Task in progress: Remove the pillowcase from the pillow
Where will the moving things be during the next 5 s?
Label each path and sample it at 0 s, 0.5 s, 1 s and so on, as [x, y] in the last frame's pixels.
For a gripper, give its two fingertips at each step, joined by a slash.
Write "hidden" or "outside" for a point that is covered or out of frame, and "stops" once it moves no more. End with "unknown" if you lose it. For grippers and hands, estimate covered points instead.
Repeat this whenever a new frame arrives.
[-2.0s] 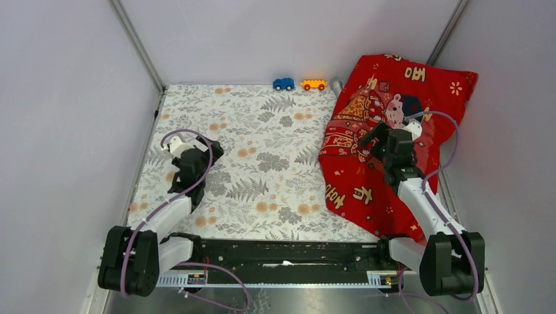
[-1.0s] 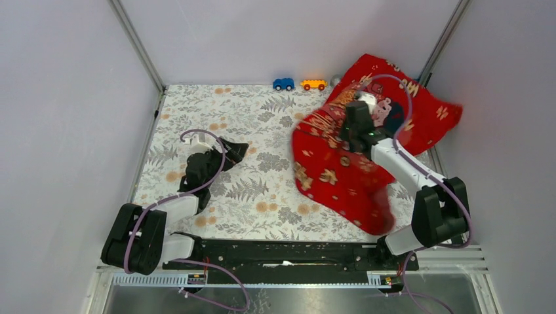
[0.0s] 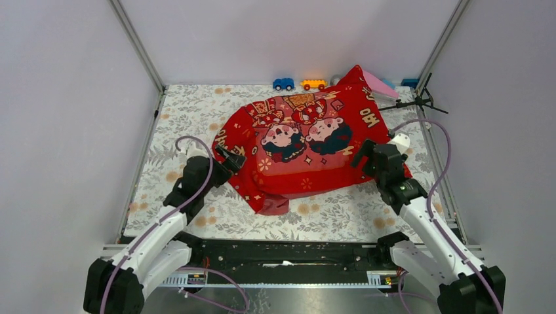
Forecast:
red printed pillowcase: [311, 143] [311, 143] [311, 142] [313, 138] [310, 138] [308, 133] [307, 139] [323, 167] [332, 186] stops
robot's left gripper: [231, 170]/[245, 158] [252, 210]/[269, 203] [260, 202]/[261, 202] [232, 170]/[233, 170] [215, 170]/[215, 170] [206, 166]/[206, 166] [184, 115]/[184, 115] [215, 98]/[218, 97] [199, 132]/[223, 120] [220, 185]/[237, 174] [206, 190]/[222, 174]
robot's right gripper: [355, 156]/[379, 165] [355, 162]/[374, 175] [368, 160]/[368, 160] [362, 147]/[381, 161] [360, 169]/[379, 183] [377, 151]/[377, 151] [420, 71]/[420, 71] [366, 44]/[390, 58] [337, 102]/[359, 110] [271, 173]/[292, 166] [241, 210]/[262, 197]

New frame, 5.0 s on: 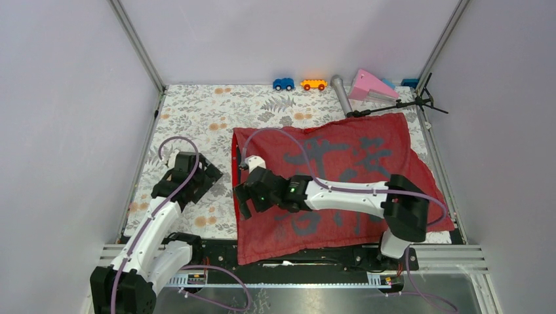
red printed pillowcase: [332, 186] [332, 186] [332, 186] [332, 185] [334, 183] [334, 183] [334, 183] [334, 183] [334, 183] [327, 182] [318, 179]
white pillow: hidden hidden hidden hidden [325, 182] [325, 182] [325, 182] [325, 182] [325, 182] [317, 180] [307, 177]
robot's left gripper: [205, 191]/[220, 174] [194, 193]/[208, 174] [193, 192]/[207, 173] [203, 187]/[218, 171] [233, 185]/[246, 175] [258, 193]/[269, 188] [267, 187]/[279, 180] [279, 184]/[281, 183] [279, 183]/[279, 183] [257, 173]/[257, 172] [248, 176]/[248, 176]
robot's right gripper: [240, 210]/[261, 198] [239, 219]/[259, 205] [247, 210]/[253, 205] [254, 202]/[254, 202] [288, 175]/[288, 175] [306, 174]/[307, 174] [309, 174]/[310, 173] [292, 185]/[312, 177] [283, 188]/[305, 179] [318, 166]/[318, 166] [307, 170]/[327, 168]

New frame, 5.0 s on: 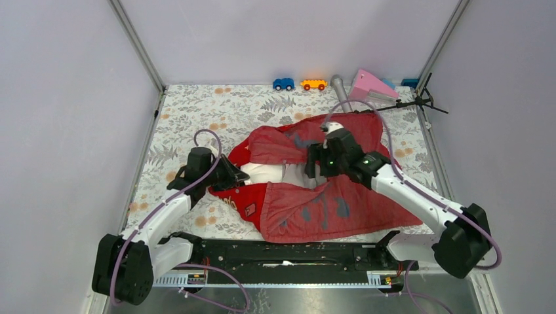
red printed pillowcase: [317, 179] [317, 175] [318, 171] [323, 166] [323, 168] [323, 172] [326, 175] [328, 179] [326, 189] [321, 189] [320, 191]
white pillow: [307, 177] [306, 173] [305, 169] [304, 165] [302, 169] [304, 174] [306, 176] [302, 177] [285, 171] [278, 167] [278, 169]
robot's left gripper: [248, 176]/[248, 176] [253, 157]/[254, 157] [256, 151]/[257, 151] [252, 132]/[253, 131] [252, 140]/[252, 140] [257, 149]/[258, 149] [261, 156]/[262, 156] [257, 157]/[257, 157] [230, 149]/[230, 149] [233, 149]/[233, 149] [235, 151]/[236, 151]
robot's right gripper: [304, 171]/[325, 168] [266, 172]/[287, 159] [254, 207]/[265, 195] [281, 235]/[293, 222] [283, 195]/[302, 183] [265, 148]/[287, 137] [261, 116]/[279, 110] [279, 123]/[298, 119] [318, 125]/[339, 126] [318, 116]/[342, 117] [260, 154]/[284, 144]

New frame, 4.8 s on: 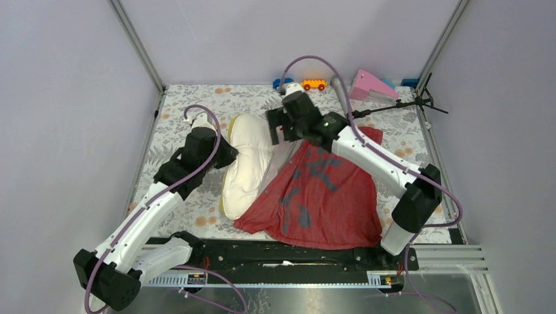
red printed pillowcase: [320, 192] [320, 190] [328, 183] [328, 183] [332, 182] [334, 182] [335, 182] stops
white pillow: [278, 169] [278, 169] [268, 165] [268, 172] [271, 183] [271, 190] [274, 186] [283, 159] [284, 158] stops
robot's left gripper: [236, 151]/[237, 151] [226, 150]/[227, 150] [206, 147]/[207, 147] [220, 160]/[242, 151] [224, 170]/[248, 163] [213, 196]/[237, 185] [232, 197]/[251, 186] [246, 144]/[265, 133] [216, 159]/[236, 144] [236, 209]/[253, 194] [247, 199]/[258, 181]
robot's right gripper: [273, 135]/[297, 128] [278, 178]/[301, 168] [326, 162]/[351, 163] [310, 163]/[332, 164] [308, 166]/[329, 167] [308, 167]/[330, 168] [306, 169]/[328, 169] [311, 168]/[333, 169] [312, 168]/[334, 169] [311, 168]/[333, 169] [309, 173]/[332, 173]

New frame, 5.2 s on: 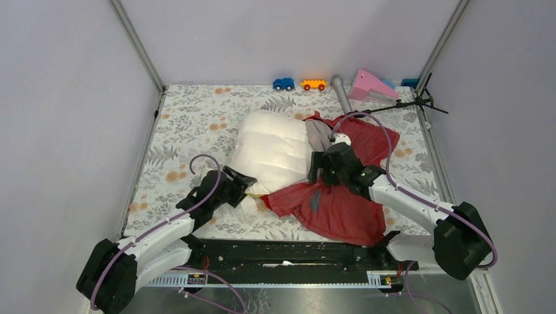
red printed pillowcase: [337, 180] [327, 180] [314, 180] [310, 180] [312, 179] [315, 175] [318, 169] [320, 167] [325, 166] stops
white pillow: [283, 154] [267, 150] [251, 152] [249, 152] [250, 152] [252, 153] [254, 154] [258, 152] [262, 155] stops
robot's left gripper: [248, 191]/[254, 180] [230, 171]/[230, 170] [208, 176]/[209, 176] [212, 172]/[213, 172] [210, 173]/[211, 173] [206, 177]/[206, 176] [208, 174]/[209, 174] [202, 175]/[215, 157] [236, 183]/[251, 167] [209, 182]/[222, 161] [264, 201]/[277, 182]
robot's right gripper: [309, 176]/[332, 175] [316, 173]/[340, 174] [320, 169]/[343, 172] [279, 179]/[304, 170] [286, 191]/[310, 183] [326, 173]/[347, 179] [327, 168]/[341, 171] [322, 174]/[337, 175] [321, 176]/[337, 177] [321, 176]/[338, 177] [328, 173]/[348, 176]

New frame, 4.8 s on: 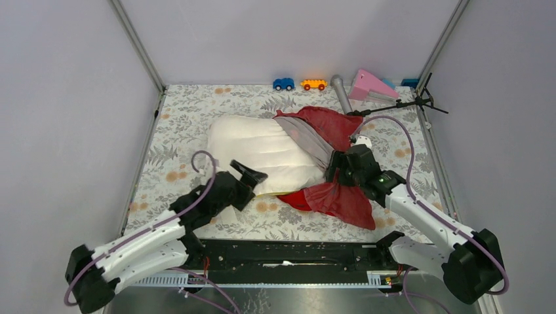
red printed pillowcase: [328, 166] [328, 166] [321, 167] [304, 170] [303, 173] [294, 179] [294, 179] [294, 179] [294, 179] [301, 164] [317, 169]
white pillow: [263, 158] [263, 158] [258, 148] [239, 153] [235, 155] [225, 158] [225, 158] [225, 158] [225, 158] [233, 161] [233, 172]
robot's left gripper: [254, 194]/[266, 175] [270, 193]/[280, 173] [250, 171]/[251, 170] [221, 171]/[221, 170] [213, 173]/[213, 172] [212, 175]/[212, 175] [212, 174]/[213, 174] [212, 174]/[213, 173] [212, 174]/[213, 174] [212, 171]/[212, 170] [194, 173]/[194, 172]
robot's right gripper: [326, 173]/[346, 176] [327, 176]/[347, 178] [326, 176]/[342, 178] [329, 173]/[330, 173] [335, 169]/[337, 170] [325, 174]/[347, 175] [311, 174]/[335, 171] [271, 190]/[297, 181] [271, 205]/[295, 196] [313, 189]/[317, 189] [354, 177]/[358, 178]

